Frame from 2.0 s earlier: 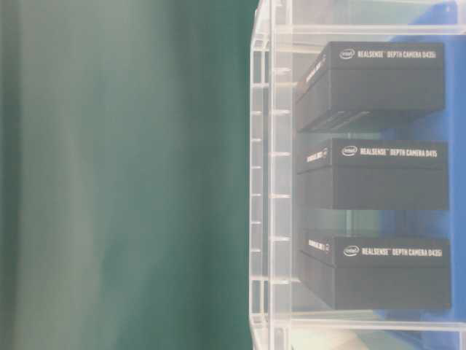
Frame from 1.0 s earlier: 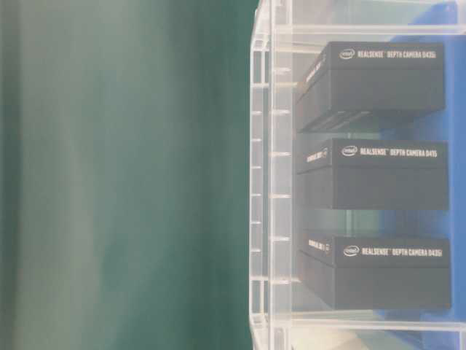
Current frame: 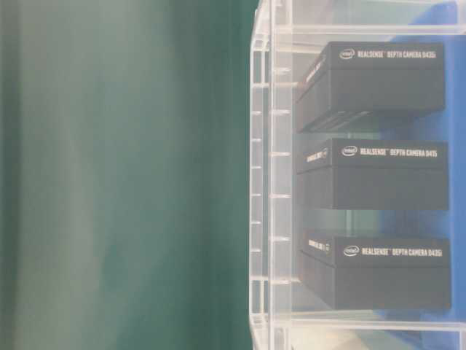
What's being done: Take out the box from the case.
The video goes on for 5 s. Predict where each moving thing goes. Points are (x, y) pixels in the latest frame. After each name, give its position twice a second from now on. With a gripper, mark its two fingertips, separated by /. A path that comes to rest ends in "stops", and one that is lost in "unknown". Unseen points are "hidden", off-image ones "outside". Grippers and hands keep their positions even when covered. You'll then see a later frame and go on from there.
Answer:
right gripper: outside outside outside (221, 79)/(211, 147) (232, 141)/(218, 208) (235, 143)/(222, 212) (238, 146)/(226, 215) (244, 148)/(233, 217) (252, 149)/(242, 219) (276, 149)/(270, 219) (304, 142)/(299, 213)

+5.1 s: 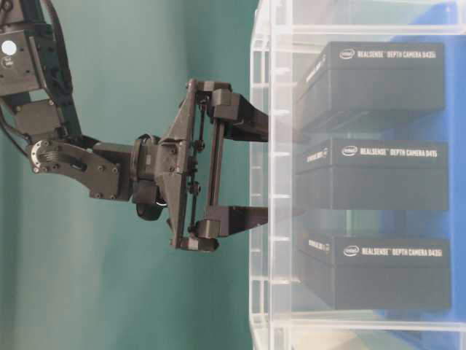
black RealSense D415 box: (374, 174) (374, 174) (374, 174) (374, 174) (374, 171) (361, 164) (272, 163) (208, 157) (178, 157) (175, 153) (172, 154)
right gripper: (310, 140)/(304, 211) (329, 140)/(324, 211) (346, 139)/(342, 213) (359, 137)/(355, 213) (361, 137)/(357, 208) (344, 132)/(340, 199) (260, 133)/(258, 197) (186, 127)/(186, 192) (162, 125)/(164, 190) (158, 122)/(160, 187) (155, 122)/(157, 189)

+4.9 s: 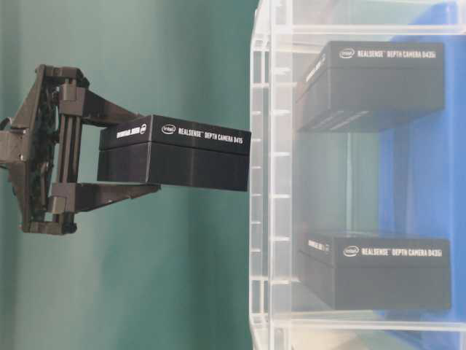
black RealSense D415 box: (175, 153) (162, 157) (148, 155) (132, 149) (107, 125) (121, 108) (183, 95) (369, 141) (465, 135) (465, 135) (465, 166)
right gripper: (158, 122)/(160, 187) (143, 122)/(146, 193) (122, 115)/(125, 201) (96, 103)/(100, 211) (66, 69)/(71, 209) (77, 51)/(80, 203) (136, 48)/(137, 194) (306, 80)/(306, 226) (438, 73)/(438, 213) (465, 73)/(465, 213) (465, 67)/(465, 224)

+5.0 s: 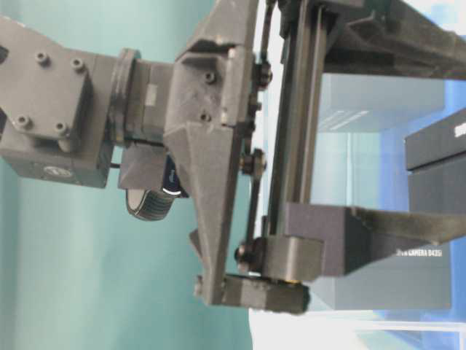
right gripper: (465, 67)/(465, 225) (350, 56)/(337, 198) (254, 68)/(237, 201) (222, 15)/(214, 130) outside outside outside outside outside outside outside

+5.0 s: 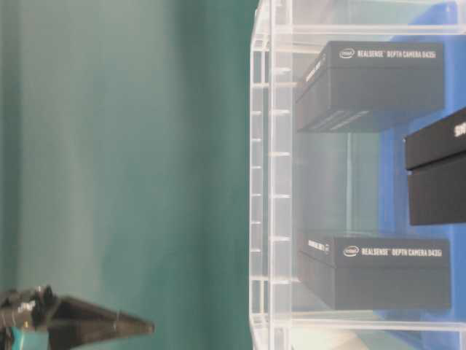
left gripper: (154, 328)/(173, 349) (154, 256)/(173, 327) (163, 216)/(179, 290) (167, 209)/(181, 284) (168, 211)/(182, 287) (198, 217)/(210, 294) (229, 223)/(239, 300) (270, 230)/(278, 307) (286, 234)/(295, 309) (307, 229)/(314, 303) (327, 229)/(331, 302)

